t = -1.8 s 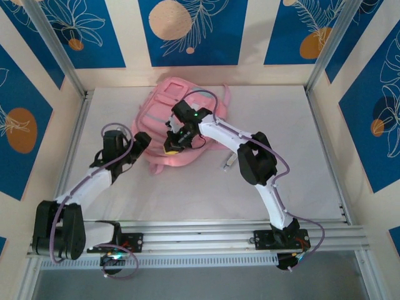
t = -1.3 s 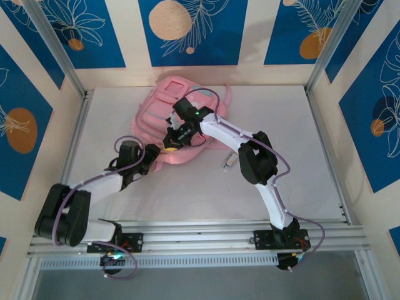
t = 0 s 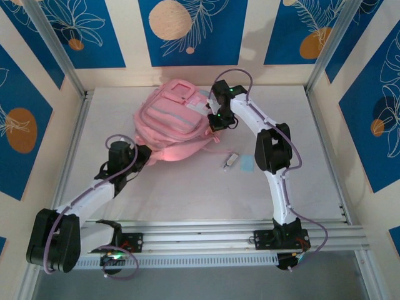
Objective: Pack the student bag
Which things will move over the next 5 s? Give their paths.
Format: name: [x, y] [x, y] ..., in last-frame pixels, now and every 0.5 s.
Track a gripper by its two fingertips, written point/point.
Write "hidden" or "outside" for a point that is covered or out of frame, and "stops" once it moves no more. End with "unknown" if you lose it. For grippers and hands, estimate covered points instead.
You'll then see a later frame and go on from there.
robot's left gripper: [149, 150]/[149, 149] [144, 151]/[144, 150] [146, 151]/[147, 150] [155, 150]/[156, 150] [161, 152]/[162, 151] stops
robot's right gripper: [216, 130]/[217, 130] [214, 134]/[215, 134] [214, 122]/[221, 123] [189, 124]/[201, 125] [184, 135]/[195, 136] [186, 149]/[198, 149] [190, 123]/[203, 124] [180, 144]/[193, 145] [192, 146]/[206, 143] [191, 137]/[203, 131] [184, 143]/[195, 136]

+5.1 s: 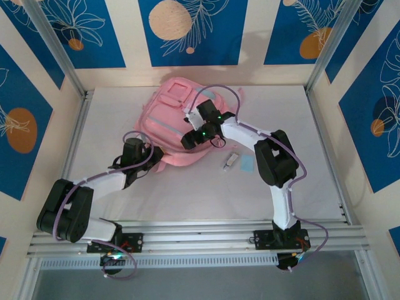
robot's left gripper: [162, 152]/[163, 151] [162, 151]/[163, 150] [151, 153]/[163, 148] [168, 153]/[181, 153] [180, 145]/[192, 145] [179, 144]/[190, 143] [177, 143]/[188, 142] [182, 138]/[183, 138] [177, 140]/[177, 140] [161, 138]/[161, 138] [155, 138]/[156, 138]
robot's right gripper: [184, 145]/[195, 138] [182, 150]/[193, 143] [190, 129]/[197, 130] [189, 135]/[198, 138] [189, 134]/[189, 134] [188, 127]/[188, 127] [185, 124]/[186, 125] [186, 126]/[186, 127] [188, 125]/[189, 125] [190, 127]/[190, 127] [201, 128]/[201, 128]

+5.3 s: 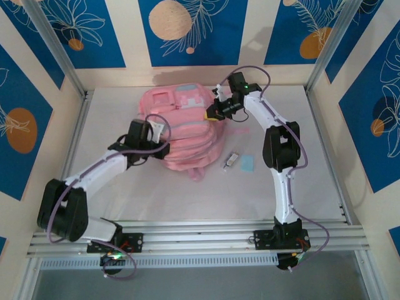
pink backpack: [184, 126] [176, 129] [173, 128] stops
small white item in clear packaging: [231, 161] [235, 160] [236, 160] [236, 160] [236, 160] [236, 160] [235, 160] [236, 156] [241, 142] [239, 142] [223, 140]
robot's left gripper: [170, 148]/[170, 148] [191, 151]/[191, 151] [188, 155]/[188, 155] [144, 149]/[153, 149] [163, 138]/[181, 144] [178, 132]/[194, 141] [177, 132]/[193, 142] [177, 133]/[193, 143] [185, 134]/[199, 146] [190, 140]/[190, 140] [187, 131]/[187, 131]
robot's right gripper: [206, 118]/[206, 118] [208, 120]/[220, 126] [196, 134]/[197, 135] [191, 132]/[194, 135] [211, 126]/[229, 134] [229, 156]/[244, 160] [227, 160]/[239, 161] [231, 157]/[239, 159] [238, 140]/[244, 144] [237, 138]/[243, 143] [219, 134]/[226, 138]

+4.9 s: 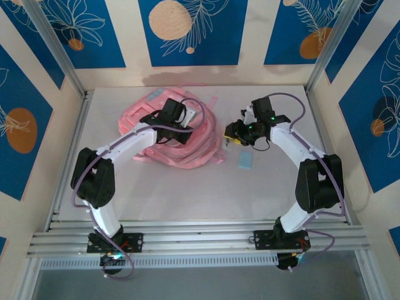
small white item in clear packaging: [229, 141] [198, 133] [186, 129] [184, 130] [183, 131] [183, 133] [183, 133] [184, 133] [184, 133] hidden hidden
light blue rectangular case: [246, 160] [246, 160] [246, 160] [246, 160] [246, 160] [246, 160] [249, 159] [217, 141] [196, 135] stops
robot's left gripper: [188, 133]/[188, 133] [183, 124]/[183, 124] [183, 124]/[183, 124] [181, 123]/[181, 123] [182, 126]/[182, 126] [181, 125]/[181, 125] [181, 125]/[181, 125] [182, 125]/[182, 125] [183, 126]/[183, 126] [188, 127]/[188, 127] [191, 125]/[191, 125]
robot's right gripper: [225, 135]/[231, 139] [193, 128]/[199, 132] [183, 127]/[189, 131] [179, 129]/[183, 131] [217, 146]/[231, 153] [238, 163]/[255, 166] [243, 163]/[253, 164] [225, 144]/[233, 146] [183, 137]/[196, 141] [188, 139]/[191, 140] [185, 134]/[194, 139]

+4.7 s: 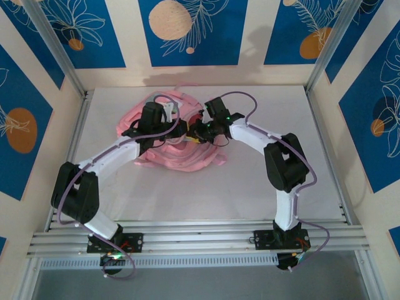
pink backpack: [171, 130] [175, 131] [177, 132] [178, 132] [178, 132] [179, 132] [179, 131] [178, 130] [178, 129] [183, 129] [189, 129]
light blue rectangular case: [191, 134] [195, 134] [198, 134] [199, 134] hidden hidden hidden hidden hidden hidden hidden
robot's left gripper: [189, 126]/[189, 126] [195, 126]/[195, 126] [196, 125]/[196, 125] [197, 126]/[197, 126] [192, 132]/[202, 130] [161, 137]/[172, 134] [159, 141]/[170, 137] [162, 141]/[172, 137] [173, 141]/[173, 141] [176, 138]/[176, 138] [179, 128]/[179, 128]
robot's right gripper: [186, 137]/[189, 138] [190, 135]/[197, 139] [191, 134]/[196, 137] [197, 134]/[206, 138] [201, 147]/[212, 150] [174, 156]/[188, 158] [177, 156]/[185, 158] [182, 156]/[182, 156] [184, 156]/[185, 156] [212, 148]/[212, 148] [206, 141]/[206, 141]

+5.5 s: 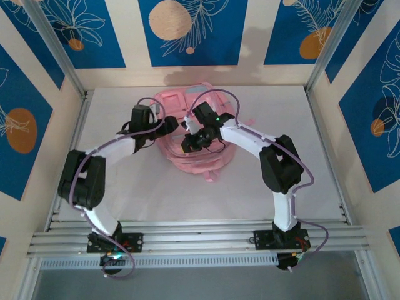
pink backpack: [194, 129] [193, 129] [194, 129] [194, 128] [190, 126] [186, 131] [185, 134] [190, 131] [190, 125] stops
robot's left gripper: [167, 128]/[177, 123] [173, 141]/[175, 138] [175, 140]/[175, 140] [175, 137]/[175, 137] [169, 136]/[169, 136] [149, 127]/[158, 121] [156, 150]/[163, 142] [162, 149]/[163, 147] [155, 152]/[162, 146] [137, 145]/[153, 138] [114, 144]/[135, 143]
robot's right gripper: [183, 151]/[183, 151] [182, 156]/[182, 156] [204, 154]/[204, 154] [229, 140]/[230, 140] [224, 138]/[224, 138] [193, 152]/[193, 152] [185, 161]/[185, 161] [207, 148]/[207, 147] [212, 139]/[214, 137] [219, 143]/[236, 133] [256, 145]/[277, 146]

